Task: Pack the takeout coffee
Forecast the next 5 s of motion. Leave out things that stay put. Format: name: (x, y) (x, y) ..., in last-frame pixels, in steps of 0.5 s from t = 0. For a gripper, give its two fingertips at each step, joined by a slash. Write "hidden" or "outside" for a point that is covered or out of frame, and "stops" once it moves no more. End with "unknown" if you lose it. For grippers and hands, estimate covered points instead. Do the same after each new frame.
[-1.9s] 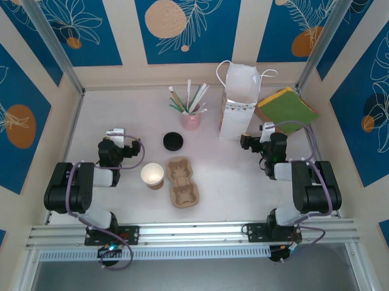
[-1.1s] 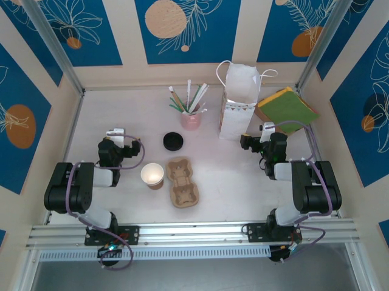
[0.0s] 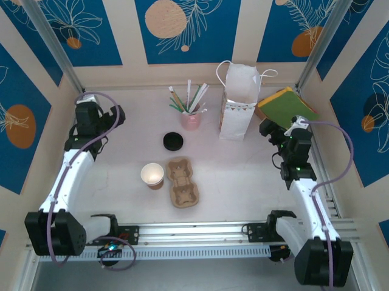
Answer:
robot's left gripper: (97, 120)/(118, 111) (111, 142)/(130, 131) (131, 169)/(142, 165) (139, 176)/(144, 175) (142, 176)/(142, 176) (142, 169)/(142, 169) (138, 174)/(138, 174) stops
robot's right gripper: (267, 121)/(285, 130) (254, 118)/(273, 128) (207, 137)/(229, 135) (197, 139)/(220, 135) (198, 139)/(221, 135) (198, 139)/(220, 135) (173, 153)/(189, 149) (156, 161)/(167, 162) (151, 164)/(160, 167) stops

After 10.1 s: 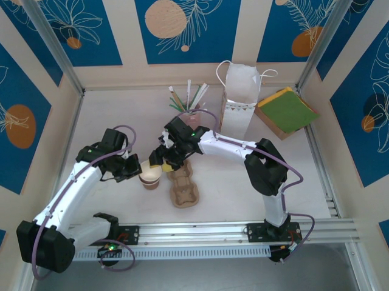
brown paper cup: (150, 173) (156, 165) (162, 157) (168, 149) (201, 157) (211, 164) stops
robot's left gripper: (139, 172)/(139, 172) (137, 169)/(137, 169) (132, 154)/(132, 154) (156, 149)/(156, 149) (193, 155)/(193, 155) (201, 161)/(201, 161) (199, 162)/(203, 162) (183, 151)/(192, 150) (160, 138)/(166, 138) (163, 141)/(166, 141) (163, 142)/(165, 142)
robot's right gripper: (151, 167)/(161, 170) (153, 161)/(164, 163) (170, 139)/(184, 142) (205, 141)/(219, 145) (230, 148)/(246, 156) (233, 149)/(251, 158) (229, 148)/(247, 157) (216, 146)/(235, 153) (199, 146)/(220, 148) stops

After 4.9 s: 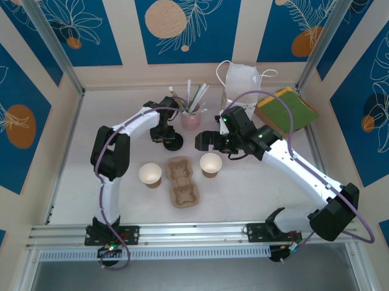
black cup lid: (173, 141) (171, 138) (170, 135) (174, 122) (174, 110) (173, 106) (173, 104) (172, 103) (172, 104) (174, 108) (186, 127)
robot's left gripper: (162, 142)/(166, 142) (164, 142)/(164, 142) (161, 139)/(161, 139) (169, 131)/(169, 131) (173, 117)/(173, 117) (174, 110)/(174, 110) (175, 110)/(175, 110) (174, 110)/(174, 110) (175, 111)/(175, 111) (174, 113)/(173, 111) (164, 123)/(168, 113)
robot's right gripper: (199, 144)/(219, 145) (199, 144)/(219, 145) (196, 142)/(216, 144) (190, 120)/(203, 127) (180, 104)/(187, 116) (178, 99)/(182, 112) (175, 95)/(177, 109) (174, 96)/(177, 108) (173, 96)/(176, 110) (172, 99)/(175, 111) (188, 104)/(194, 113)

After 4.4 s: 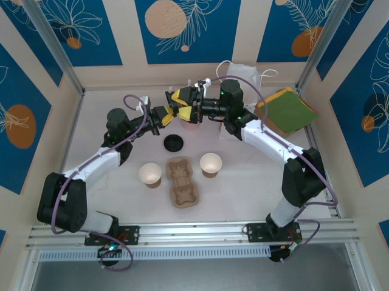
black cup lid: (172, 104) (184, 123) (195, 142) (205, 158) (207, 162) (210, 163) stops
robot's left gripper: (174, 112)/(173, 111) (168, 121)/(170, 112) (160, 142)/(175, 132) (158, 149)/(178, 144) (154, 150)/(175, 145) (154, 150)/(175, 145) (154, 150)/(175, 145) (154, 149)/(175, 145) (159, 150)/(180, 145) (185, 155)/(196, 153) (198, 160)/(205, 160)
robot's right gripper: (172, 98)/(175, 110) (184, 100)/(188, 111) (198, 131)/(211, 135) (199, 160)/(215, 156) (202, 163)/(218, 157) (204, 165)/(221, 159) (205, 165)/(221, 159) (204, 165)/(221, 159) (205, 163)/(224, 157) (219, 158)/(232, 160) (218, 161)/(228, 164)

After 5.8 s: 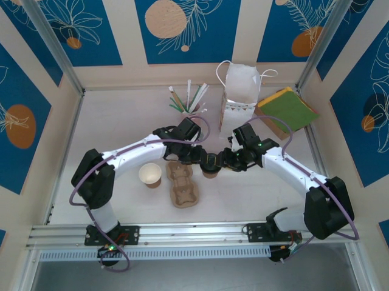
robot's right gripper: (218, 164)/(225, 166) (218, 165)/(223, 166) (218, 160)/(225, 162) (216, 155)/(222, 157) (216, 156)/(221, 157) (217, 156)/(222, 157) (218, 154)/(224, 156) (218, 161)/(223, 163) (218, 164)/(224, 166) (219, 158)/(225, 161) (218, 158)/(223, 160)

